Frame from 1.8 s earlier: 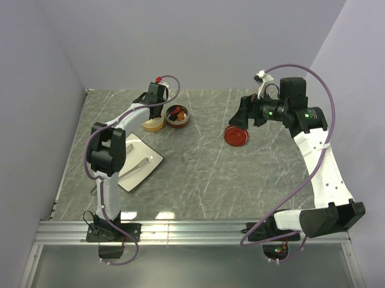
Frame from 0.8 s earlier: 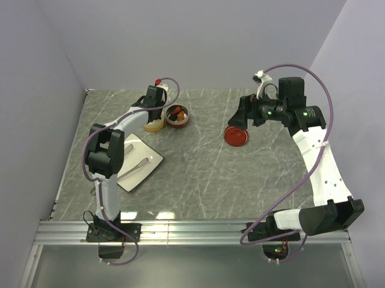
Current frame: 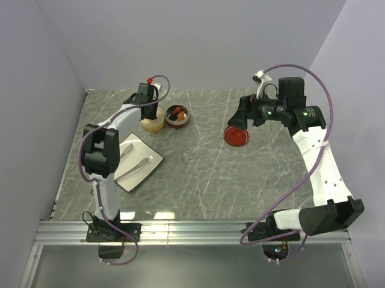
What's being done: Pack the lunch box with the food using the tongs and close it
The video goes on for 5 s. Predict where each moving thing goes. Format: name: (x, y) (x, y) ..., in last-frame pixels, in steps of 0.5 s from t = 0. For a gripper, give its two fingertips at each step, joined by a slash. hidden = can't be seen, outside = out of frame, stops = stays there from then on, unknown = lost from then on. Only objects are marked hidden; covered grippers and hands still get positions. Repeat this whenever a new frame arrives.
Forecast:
robot's left gripper: (150, 116)/(153, 116) (151, 116)/(151, 116) (151, 116)/(152, 117) (150, 117)/(153, 117) (151, 117)/(155, 118) (154, 115)/(159, 116) (155, 110)/(159, 111) (149, 104)/(150, 104) (156, 113)/(157, 113) (160, 117)/(160, 118) (152, 105)/(153, 105)

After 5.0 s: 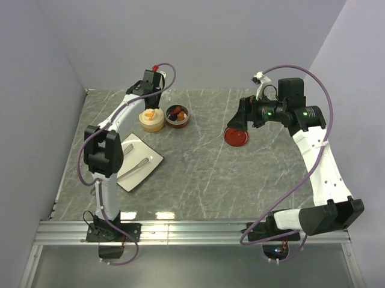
round red lid: (236, 136) (236, 136) (236, 136) (236, 136) (236, 136) (236, 136) (236, 136) (235, 138) (218, 117) (206, 112) (204, 114)
robot's left gripper: (151, 105)/(152, 105) (153, 112)/(154, 112) (158, 116)/(159, 117) (152, 89)/(168, 94) (149, 101)/(163, 103) (156, 105)/(166, 109) (157, 106)/(166, 110) (157, 107)/(167, 111) (155, 106)/(164, 110) (157, 104)/(163, 113) (178, 112)/(183, 129)
robot's right gripper: (228, 124)/(242, 118) (228, 124)/(242, 118) (228, 124)/(243, 118) (238, 138)/(254, 129) (230, 138)/(244, 129) (223, 146)/(231, 138) (226, 146)/(229, 142) (227, 145)/(227, 145) (212, 124)/(212, 124) (208, 116)/(208, 116) (209, 118)/(209, 118)

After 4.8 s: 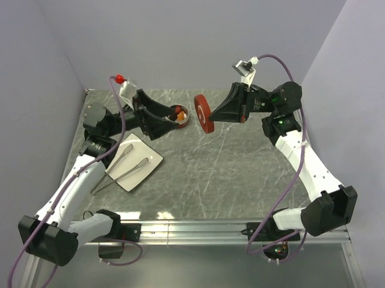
round red lid: (204, 113) (205, 115) (204, 116) (204, 115) (205, 111) (207, 102) (204, 98) (203, 99) (202, 102) (199, 104) (193, 103)
robot's left gripper: (174, 110)/(178, 123) (180, 104)/(190, 115) (190, 112)/(199, 115) (194, 113)/(202, 114) (180, 110)/(191, 108) (181, 111)/(185, 111) (194, 110)/(195, 111) (195, 109)/(196, 110) (195, 109)/(195, 110) (195, 109)/(195, 109) (189, 100)/(190, 100)
robot's right gripper: (208, 117)/(208, 117) (209, 121)/(209, 121) (206, 122)/(206, 122) (205, 121)/(205, 121) (206, 117)/(206, 117) (210, 107)/(210, 107) (207, 101)/(207, 101) (207, 103)/(207, 103) (205, 105)/(205, 105) (203, 108)/(203, 108) (212, 106)/(215, 101)

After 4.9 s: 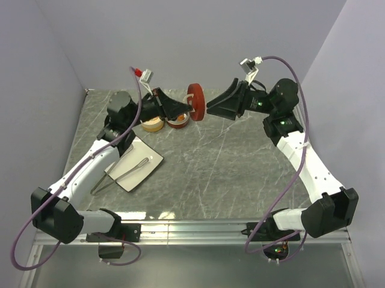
round red lid: (196, 102) (187, 105) (178, 108) (175, 110) (176, 112) (177, 113) (177, 115) (178, 116) (177, 117) (176, 118) (175, 114)
robot's left gripper: (191, 107)/(191, 107) (180, 98)/(181, 98) (173, 107)/(173, 107) (173, 113)/(174, 113) (176, 114)/(176, 114) (175, 112)/(179, 114) (178, 114)/(180, 115) (179, 118)/(181, 120) (178, 118)/(180, 120) (177, 118)/(179, 118) (177, 116)/(178, 117)
robot's right gripper: (207, 109)/(207, 104) (224, 111)/(236, 105) (228, 120)/(242, 114) (228, 122)/(241, 116) (228, 124)/(241, 119) stops

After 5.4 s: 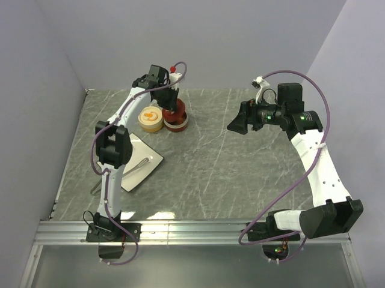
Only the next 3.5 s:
round red lid: (173, 110) (175, 117) stops
robot's left gripper: (176, 110)/(177, 111) (178, 116)/(179, 116) (179, 117)/(180, 117) (179, 117)/(180, 118) (181, 119)/(182, 119) (180, 119)/(182, 120) (177, 120)/(181, 122) (173, 110)/(180, 115)

